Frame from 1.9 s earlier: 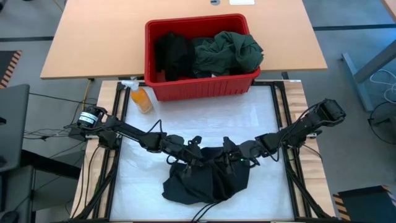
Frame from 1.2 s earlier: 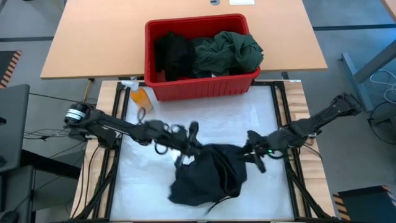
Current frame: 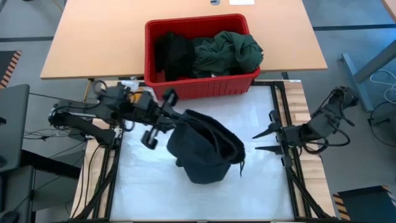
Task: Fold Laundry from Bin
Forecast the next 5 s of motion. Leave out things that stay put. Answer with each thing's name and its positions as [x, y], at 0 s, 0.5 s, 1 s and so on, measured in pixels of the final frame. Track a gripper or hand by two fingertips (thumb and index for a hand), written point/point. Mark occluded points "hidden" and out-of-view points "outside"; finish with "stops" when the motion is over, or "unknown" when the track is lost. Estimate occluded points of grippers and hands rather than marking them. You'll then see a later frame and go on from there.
black shorts: [205, 146] [199, 135] [198, 135] [202, 138] [199, 134] [199, 131] [201, 131] [203, 134] [205, 138] [208, 150] [211, 163]
robot's left gripper: [185, 120]/[185, 120] [182, 111]/[181, 111] [184, 114]/[184, 114] [191, 117]/[191, 117] [187, 114]/[187, 114] [188, 110]/[188, 110] [189, 111]/[189, 111] [189, 110]/[189, 111] [193, 106]/[193, 107] [189, 79]/[189, 79] [193, 160]/[193, 160]
robot's right gripper: [255, 149]/[252, 138] [247, 152]/[245, 138] [232, 143]/[232, 130] [219, 147]/[219, 133] [236, 145]/[236, 131] [229, 144]/[231, 130] [223, 137]/[226, 125] [225, 135]/[225, 133] [224, 130]/[224, 129] [217, 94]/[218, 92] [222, 158]/[222, 157]

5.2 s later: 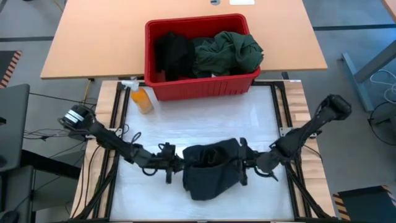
black shorts: [212, 168] [216, 166] [217, 167] [217, 167] [217, 167] [222, 162] [237, 147] [246, 131] [247, 124] stops
robot's left gripper: [192, 164]/[192, 164] [195, 148]/[195, 148] [197, 146]/[199, 148] [194, 142]/[197, 146] [186, 142]/[188, 147] [181, 147]/[183, 153] [184, 136]/[186, 141] [192, 110]/[195, 114] [192, 105]/[193, 110] [184, 110]/[185, 116] [180, 103]/[183, 108]
robot's right gripper: [222, 161]/[222, 160] [226, 150]/[226, 149] [227, 155]/[231, 149] [226, 156]/[228, 150] [204, 168]/[204, 167] [199, 164]/[199, 164] [223, 142]/[223, 142] [231, 124]/[231, 124] [230, 112]/[230, 112] [221, 73]/[221, 72] [193, 57]/[196, 52]

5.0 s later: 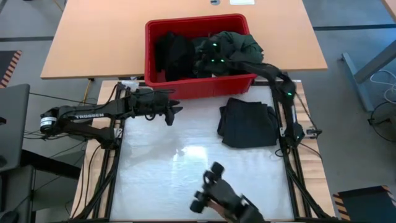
dark green t-shirt: [228, 53] [228, 53] [228, 53] [235, 39] [239, 68] [238, 132] [231, 147] [225, 158] [224, 155] stops
human hand: [208, 203]/[219, 185] [220, 185]/[230, 162] [231, 189]/[240, 170] outside outside outside outside outside outside outside outside
robot's left gripper: [180, 103]/[183, 108] [175, 100]/[179, 103] [175, 101]/[179, 105] [178, 107]/[181, 112] [180, 118]/[181, 124] [182, 133]/[183, 139] [185, 147]/[187, 152] [200, 149]/[202, 157] [198, 148]/[200, 156] [204, 145]/[205, 153] [208, 143]/[208, 151]
robot's right gripper: [193, 57]/[196, 52] [203, 53]/[207, 44] [214, 58]/[215, 57] outside [254, 44]/[254, 43] [226, 107]/[226, 106] [230, 142]/[229, 141] [229, 154]/[228, 153] [225, 148]/[225, 147] stops

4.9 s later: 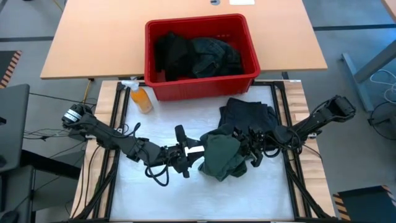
dark green t-shirt: [224, 154] [224, 155] [224, 155] [220, 154] [212, 153] [204, 154] [204, 154] [203, 154] [200, 153] [191, 151] [184, 155]
robot's left gripper: [207, 142]/[208, 150] [209, 143]/[210, 148] [210, 146]/[210, 149] [202, 144]/[202, 144] [166, 139]/[166, 139] [153, 149]/[153, 149] [154, 146]/[154, 146] [156, 141]/[156, 141] [156, 133]/[156, 133] [146, 127]/[146, 127] [148, 128]/[148, 128]
robot's right gripper: [225, 147]/[225, 146] [225, 148]/[225, 148] [224, 153]/[224, 152] [222, 145]/[218, 140] [219, 142]/[217, 138] [238, 166]/[239, 161] [251, 172]/[249, 167] [249, 156]/[248, 152] [243, 155]/[242, 155] [237, 156]/[237, 155] [229, 168]/[226, 159]

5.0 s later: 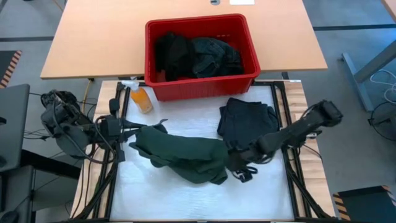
dark green t-shirt: [184, 155] [183, 155] [183, 156] [211, 156] [209, 156] [204, 200] [204, 186] [205, 172] [205, 161] stops
robot's left gripper: [148, 128]/[148, 128] [147, 128]/[147, 128] [146, 125]/[146, 125] [140, 113]/[140, 113] [117, 162]/[117, 162] [139, 171]/[139, 171] [157, 130]/[157, 130] [155, 133]/[155, 133] [152, 124]/[152, 124] [150, 117]/[150, 117] [146, 120]/[147, 121]
robot's right gripper: [229, 168]/[226, 159] [222, 167]/[221, 162] [231, 164]/[231, 163] [265, 143]/[264, 142] [290, 154]/[289, 154] [281, 179]/[281, 179] [253, 144]/[253, 144] [250, 152]/[250, 152] [253, 135]/[253, 135] [253, 128]/[253, 128] [255, 137]/[258, 134]

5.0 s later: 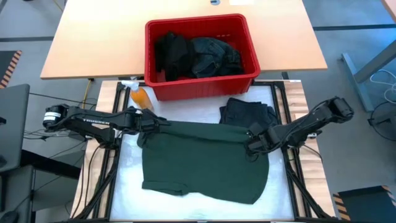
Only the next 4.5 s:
dark green t-shirt: [205, 159] [205, 159] [205, 159] [205, 159] [204, 162] [201, 171] [199, 177] stops
robot's left gripper: [146, 120]/[147, 121] [148, 118]/[151, 122] [158, 132]/[160, 137] [161, 177]/[160, 183] [159, 185]/[158, 191] [155, 203]/[155, 203] [156, 213]/[156, 213] [152, 214]/[148, 222] [147, 212]/[141, 221] [149, 213]/[144, 219]
robot's right gripper: [255, 137]/[258, 134] [260, 139]/[266, 134] [267, 141]/[271, 137] [242, 185]/[243, 179] [243, 206]/[243, 199] [249, 205]/[249, 204] [251, 211]/[251, 210] [249, 209]/[249, 209] [248, 205]/[248, 205] [247, 204]/[247, 204]

